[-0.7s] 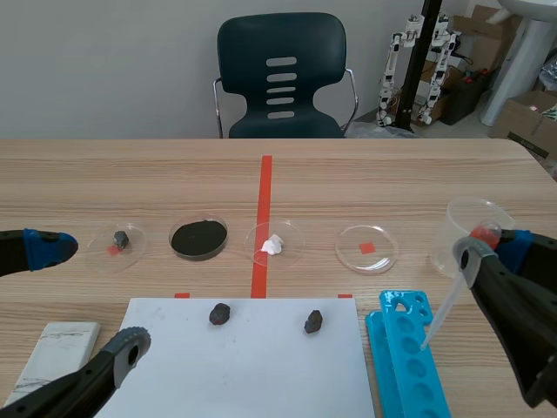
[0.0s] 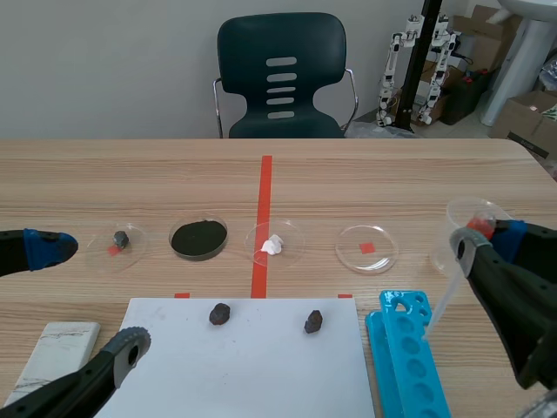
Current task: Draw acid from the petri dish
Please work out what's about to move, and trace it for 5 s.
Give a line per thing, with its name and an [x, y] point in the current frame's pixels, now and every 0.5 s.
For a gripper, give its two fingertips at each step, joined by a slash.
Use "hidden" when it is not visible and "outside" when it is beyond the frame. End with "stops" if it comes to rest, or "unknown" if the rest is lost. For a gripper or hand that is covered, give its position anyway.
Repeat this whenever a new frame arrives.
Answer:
clear plastic dropper with red band: [460, 264] [471, 202] [456, 147] [403, 165] [374, 200] [369, 208] [371, 207] [366, 212] [367, 214] stops
robot's right gripper: [467, 236]/[476, 230] [467, 179]/[476, 175] [479, 111]/[487, 108] [391, 145]/[397, 141] [381, 176]/[386, 173] [369, 175]/[375, 172] [372, 180]/[377, 177] [367, 186]/[371, 184] [368, 192]/[372, 190] stops

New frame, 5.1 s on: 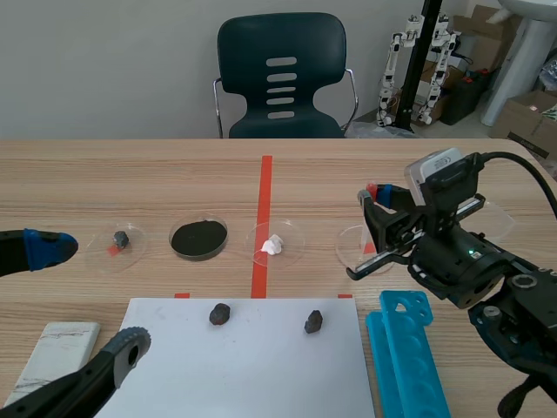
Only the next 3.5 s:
clear plastic dropper with red band: [367, 217] [367, 217] [367, 217] [367, 217] [382, 202] [418, 165] [438, 219] [441, 256]
robot's right gripper: [366, 193]/[374, 189] [366, 193]/[374, 189] [366, 193]/[374, 189] [366, 193]/[374, 189] [371, 182]/[379, 178] [418, 136]/[430, 130] [444, 190]/[457, 184] [452, 228]/[466, 222]

